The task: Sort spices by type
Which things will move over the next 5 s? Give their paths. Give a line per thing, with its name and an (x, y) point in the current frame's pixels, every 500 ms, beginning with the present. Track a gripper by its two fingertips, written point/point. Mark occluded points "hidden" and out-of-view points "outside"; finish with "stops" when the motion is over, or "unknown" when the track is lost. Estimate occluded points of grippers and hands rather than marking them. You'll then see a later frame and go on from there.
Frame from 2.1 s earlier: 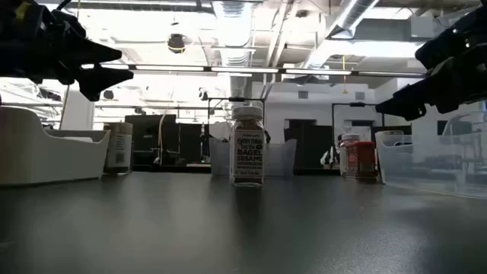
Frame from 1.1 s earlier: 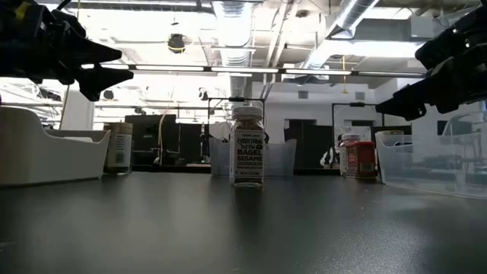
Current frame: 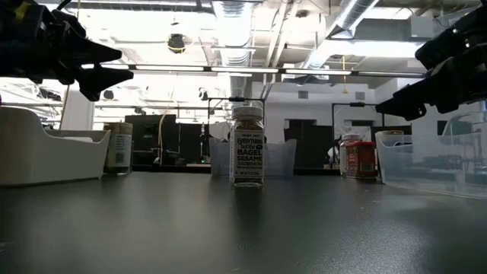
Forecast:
robot's left gripper: (131, 86)/(121, 71) (131, 86)/(121, 71) (131, 86)/(121, 71) (131, 86)/(121, 71) (131, 86)/(122, 63) (126, 102)/(121, 84) (155, 89)/(144, 76) (181, 93)/(177, 77) (182, 97)/(175, 80) (182, 99)/(177, 79) (215, 93)/(213, 72)

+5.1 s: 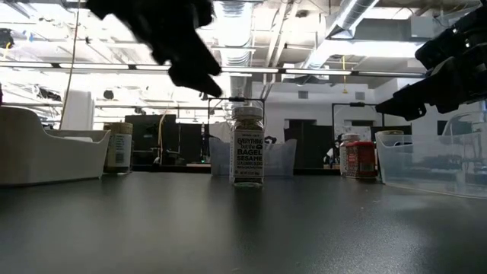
bagel sesame seasoning jar with white lid: (247, 147) (247, 147) (247, 147) (247, 147) (247, 147) (247, 147) (242, 139) (204, 91) (147, 46) (81, 81) (61, 110)
robot's left gripper: (225, 95)/(224, 76) (253, 100)/(254, 82) (254, 127)/(256, 117) (250, 140)/(251, 133) (249, 151)/(250, 147) (250, 151)/(252, 147) (243, 146)/(243, 143) (230, 100)/(228, 92) (154, 53)/(146, 44) (91, 84)/(73, 78) (57, 120)/(33, 117)

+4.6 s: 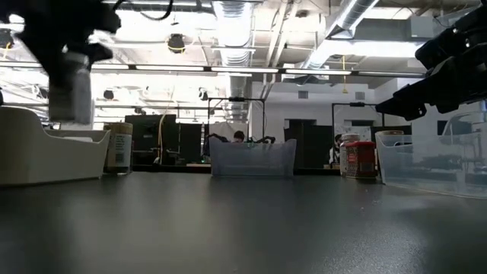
bagel sesame seasoning jar with white lid: (70, 89) (59, 115) (65, 121) (74, 129) (80, 133) (81, 138) (80, 141) stops
robot's left gripper: (82, 94)/(62, 89) (66, 117)/(43, 114) (79, 118)/(61, 115) (89, 133)/(71, 131) (91, 136)/(73, 133) (88, 145)/(71, 142) (92, 144)/(75, 142) (93, 144)/(73, 142) (88, 139)/(65, 135) (93, 108)/(71, 101) (124, 86)/(112, 76)

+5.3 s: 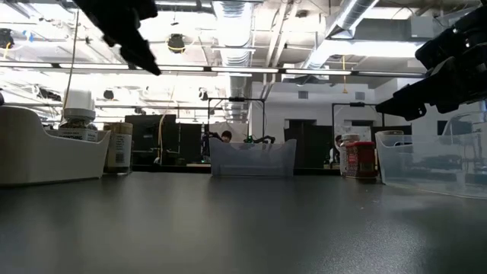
red spice tin: (361, 161) (361, 161) (361, 161) (361, 161) (361, 161) (361, 161) (361, 161) (361, 161) (361, 161) (361, 159) (339, 123)
robot's left gripper: (161, 73)/(156, 62) (189, 85)/(189, 75) (205, 76)/(207, 63) (205, 78)/(205, 65) (189, 80)/(187, 70) (180, 74)/(177, 67) (177, 79)/(174, 70) (177, 79)/(174, 70) (177, 79)/(174, 70) (176, 79)/(174, 70) (168, 71)/(165, 60)
robot's right gripper: (394, 100)/(376, 112) (394, 99)/(376, 111) (392, 92)/(374, 105) (362, 50)/(365, 62) (338, 65)/(357, 73) (351, 115)/(378, 115) (356, 139)/(382, 139) (350, 145)/(374, 146) (348, 155)/(372, 155) (350, 155)/(370, 155) (336, 121)/(354, 123)

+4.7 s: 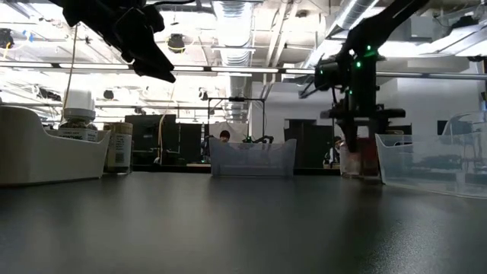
red spice tin: (362, 157) (324, 100) (280, 104) (267, 122) (269, 140) (269, 151) (269, 155) stops
robot's left gripper: (176, 80)/(174, 70) (160, 64)/(156, 53) (157, 65)/(154, 53) (153, 69)/(150, 57) stops
robot's right gripper: (351, 152)/(371, 152) (318, 96)/(334, 101) (268, 77)/(275, 81) (267, 117)/(267, 118) (267, 132)/(267, 133) (268, 141)/(266, 141) (271, 148)/(268, 148) stops

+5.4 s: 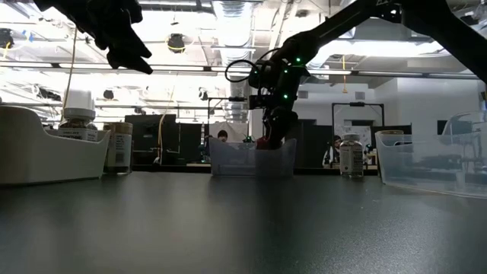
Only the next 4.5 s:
robot's left gripper: (152, 71)/(151, 58) (152, 71)/(151, 58) (152, 71)/(151, 58) (152, 71)/(151, 57) (152, 72)/(153, 57) (151, 74)/(155, 61) (145, 77)/(158, 68) (144, 78)/(157, 69) (144, 80)/(162, 71) (114, 99)/(144, 93)
robot's right gripper: (270, 148)/(266, 147) (267, 132)/(264, 132) (287, 116)/(294, 120) (303, 77)/(316, 82) (331, 72)/(345, 77) (355, 84)/(371, 88) stops

